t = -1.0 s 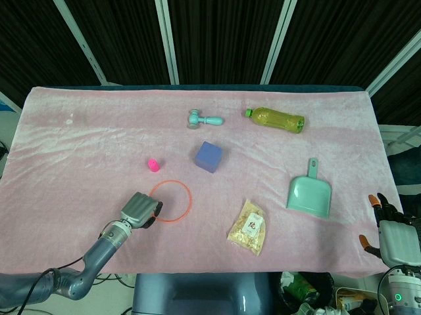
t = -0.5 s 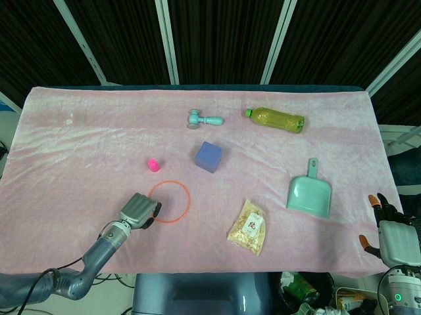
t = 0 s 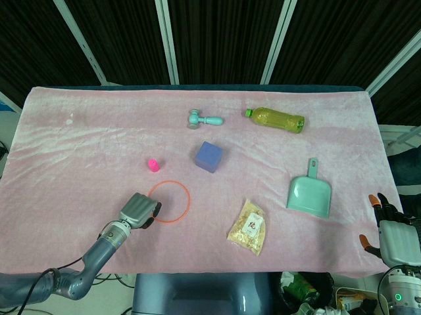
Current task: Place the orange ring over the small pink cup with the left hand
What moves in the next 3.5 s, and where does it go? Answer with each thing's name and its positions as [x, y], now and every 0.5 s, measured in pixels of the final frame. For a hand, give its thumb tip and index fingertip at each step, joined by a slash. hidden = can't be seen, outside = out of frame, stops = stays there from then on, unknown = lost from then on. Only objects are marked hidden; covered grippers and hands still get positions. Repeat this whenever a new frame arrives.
orange ring: [168, 201] [170, 199] [177, 195] [177, 179] [160, 158] [156, 161] [158, 165] [159, 167]
left robot hand: [153, 218]/[155, 217] [155, 216]/[156, 215] [161, 210]/[162, 208] [159, 196]/[161, 193] [146, 175]/[147, 173] [143, 177]/[145, 175] [145, 187]/[150, 175] [143, 192]/[150, 176]

